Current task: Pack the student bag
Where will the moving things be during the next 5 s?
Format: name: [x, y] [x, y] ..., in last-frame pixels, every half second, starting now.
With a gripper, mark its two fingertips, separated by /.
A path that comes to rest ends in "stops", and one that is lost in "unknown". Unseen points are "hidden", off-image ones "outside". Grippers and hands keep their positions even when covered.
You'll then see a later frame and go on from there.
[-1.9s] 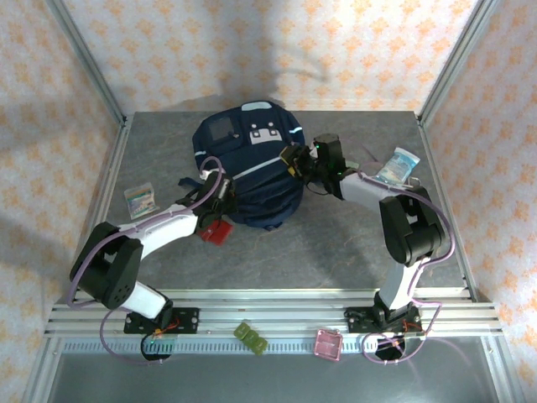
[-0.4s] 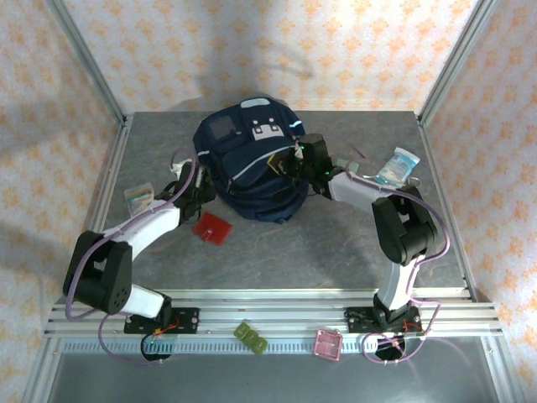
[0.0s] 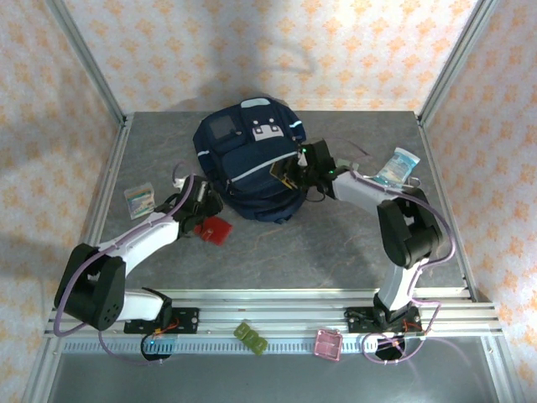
red wallet: [213, 228] [212, 228] [210, 230] [213, 229] [226, 229] [229, 231] [228, 234] [227, 237] [223, 240] [257, 219] [291, 197]
left gripper: [219, 202]/[220, 208] [215, 226]/[212, 235] [214, 228]/[211, 237] [220, 224]/[217, 235] [225, 225]/[223, 237] [227, 228]/[226, 240] [227, 232]/[225, 243] [225, 235]/[223, 246] [223, 238]/[222, 248] [246, 220]/[245, 228] [268, 203]/[269, 209]
right gripper: [271, 171]/[290, 188] [265, 186]/[267, 199] [253, 196]/[255, 210] [238, 206]/[242, 218] [230, 214]/[235, 226] [232, 216]/[235, 228] [236, 221]/[240, 232] [229, 224]/[233, 234] [227, 228]/[231, 238] [262, 211]/[265, 218] [297, 193]/[299, 198]

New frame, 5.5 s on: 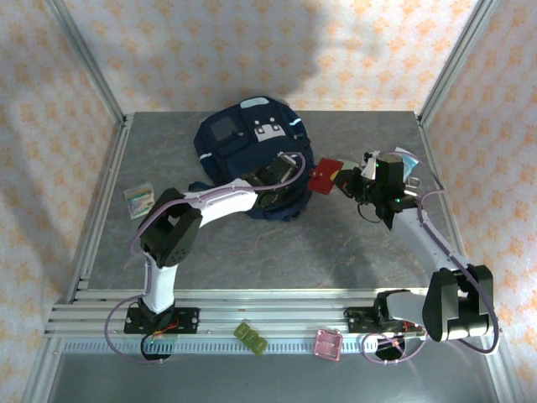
red wallet: [325, 175] [323, 176] [299, 176] hidden hidden hidden hidden hidden hidden hidden hidden
pale green wallet: [344, 173] [344, 173] [344, 173] [344, 173] hidden hidden [343, 173] [339, 180] [330, 206] [328, 213] [326, 218]
left gripper: [291, 186]/[293, 189] [289, 179]/[291, 182] [286, 159]/[288, 162] [285, 152]/[287, 156] [281, 155]/[283, 159] [274, 163]/[275, 166] [266, 170]/[267, 174] [271, 173]/[265, 193] [281, 181]/[275, 201] [303, 202]/[299, 217] [321, 218]/[318, 230]
right gripper: [331, 175]/[333, 179] [330, 176]/[332, 180] [306, 175]/[307, 178] [289, 166]/[291, 170] [292, 161]/[294, 166] [306, 159]/[308, 167] [326, 160]/[331, 173] [320, 171]/[327, 184] [313, 200]/[323, 212] [322, 205]/[335, 220] [329, 209]/[342, 227]

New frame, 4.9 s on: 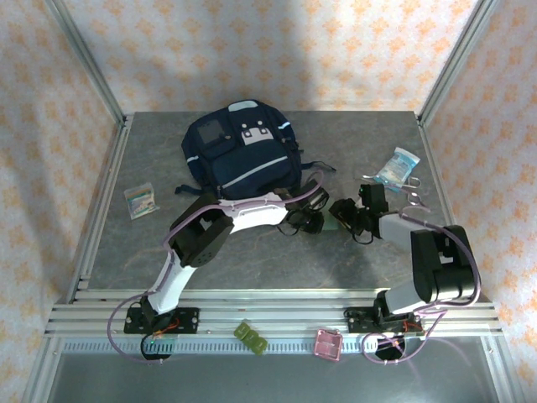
pale green wallet: [326, 218] [324, 216] [322, 214] [321, 215] [320, 215] [318, 214] [316, 215] [320, 201] [324, 190] [323, 190] [306, 188]
left gripper: [321, 218]/[318, 230] [320, 219]/[317, 231] [318, 218]/[315, 231] [317, 219]/[313, 232] [316, 220]/[311, 233] [315, 221]/[310, 233] [313, 222]/[308, 233] [299, 191]/[292, 208] [285, 178]/[279, 192] [279, 187]/[278, 192] [280, 165]/[280, 169]
right gripper: [330, 209]/[344, 228] [326, 208]/[338, 225] [326, 211]/[335, 221] [326, 205]/[334, 216] [324, 201]/[332, 212] [321, 203]/[328, 214] [320, 208]/[324, 215] [326, 194]/[329, 198] [331, 182]/[333, 186] [330, 183]/[332, 187] [315, 180]/[316, 184]

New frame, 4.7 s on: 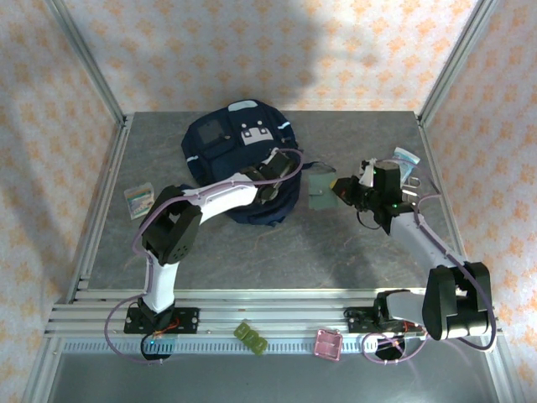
navy blue backpack: [244, 161] [251, 162] [256, 165] [256, 165] [256, 165] [256, 165] [256, 165] [256, 166] [258, 166] [246, 170] [241, 170]
red wallet: hidden [257, 171] [262, 174] [264, 175] [270, 172] hidden hidden hidden hidden hidden hidden
pale green wallet: [323, 191] [295, 186] [283, 162] [279, 160] hidden hidden hidden hidden hidden hidden hidden
left gripper: [278, 186]/[277, 190] [281, 151]/[282, 155] [285, 144]/[286, 148] [285, 144]/[286, 149] [291, 152]/[289, 160] [264, 165]/[263, 180] [244, 169]/[247, 184] [241, 162]/[246, 175] [237, 164]/[242, 177] [230, 171]/[237, 185] [229, 170]/[237, 183]
right gripper: [330, 184]/[331, 187] [305, 178]/[306, 181] [292, 159]/[294, 163] [279, 163]/[280, 174] [300, 174]/[310, 190] [300, 188]/[308, 202] [293, 192]/[302, 205] [294, 193]/[302, 204] [307, 196]/[313, 205] [297, 185]/[303, 194] [293, 178]/[301, 191]

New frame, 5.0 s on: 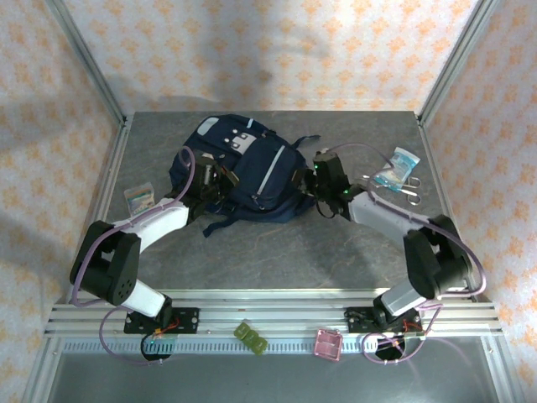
right gripper: [293, 178]/[301, 191] [255, 195]/[258, 209] [252, 197]/[255, 209] [264, 200]/[266, 207] [267, 200]/[269, 208] [263, 201]/[267, 210] [263, 202]/[266, 210] [262, 204]/[265, 211] [265, 208]/[267, 213] [262, 205]/[264, 211] [268, 204]/[270, 210]

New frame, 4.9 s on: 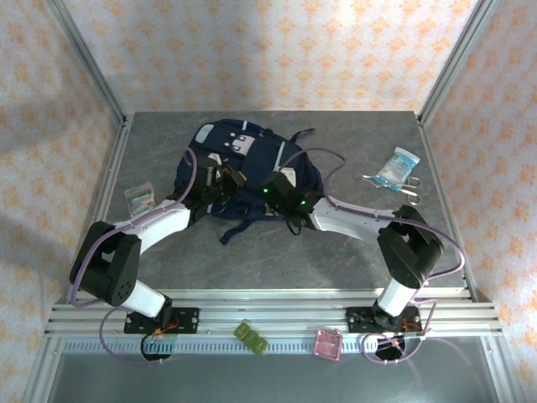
navy blue backpack: [247, 171] [250, 171] [254, 168] [257, 167] [258, 166] [258, 167] [263, 169] stops
left gripper: [237, 170]/[245, 181] [240, 167]/[247, 179] [240, 162]/[247, 176] [241, 177]/[247, 191] [244, 181]/[250, 197] [242, 179]/[250, 193] [229, 170]/[237, 183] [220, 159]/[228, 173] [234, 173]/[240, 186] [240, 179]/[247, 191] [234, 178]/[241, 191]
right gripper: [265, 205]/[268, 211] [278, 201]/[280, 207] [271, 207]/[274, 213] [257, 208]/[260, 215] [254, 209]/[256, 215] [275, 203]/[277, 209] [279, 202]/[281, 208] [260, 204]/[262, 210] [251, 203]/[254, 210] [254, 205]/[257, 211] [266, 203]/[269, 210]

